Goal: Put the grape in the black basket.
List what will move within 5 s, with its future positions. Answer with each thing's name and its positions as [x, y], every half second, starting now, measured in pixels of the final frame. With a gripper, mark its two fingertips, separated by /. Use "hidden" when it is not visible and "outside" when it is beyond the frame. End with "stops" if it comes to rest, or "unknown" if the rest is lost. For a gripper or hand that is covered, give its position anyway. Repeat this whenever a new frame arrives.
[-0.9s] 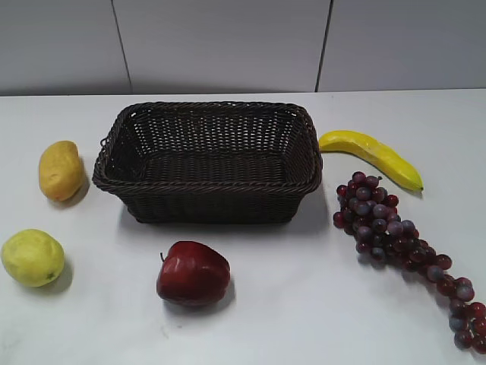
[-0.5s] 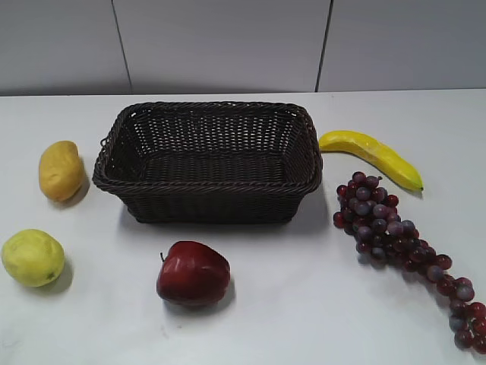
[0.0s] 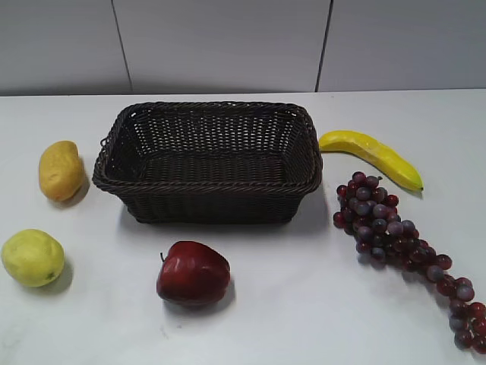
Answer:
bunch of purple grapes: [403, 249] [403, 249] [404, 248] [405, 247] [406, 246] [409, 225] [413, 96] [364, 26] [256, 65] [224, 143] [222, 164]
robot's right gripper: outside outside [417, 207]/[469, 210] [358, 217]/[402, 215] [355, 224]/[381, 224] [368, 213]/[377, 213] [382, 75]/[392, 76] outside [208, 38]/[217, 38] [202, 138]/[217, 135] [190, 121]/[227, 110]

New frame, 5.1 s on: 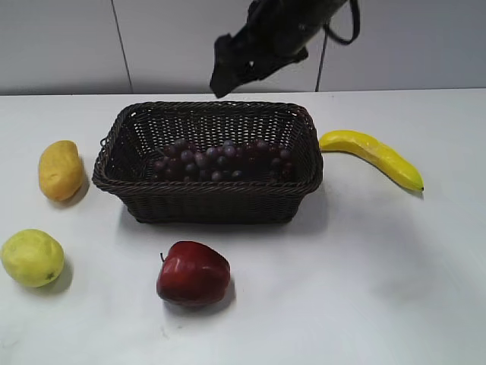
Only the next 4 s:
robot's right gripper: [195, 93]/[234, 82] [285, 36]/[333, 19] [356, 92]/[407, 71] [435, 233]/outside outside outside outside outside outside

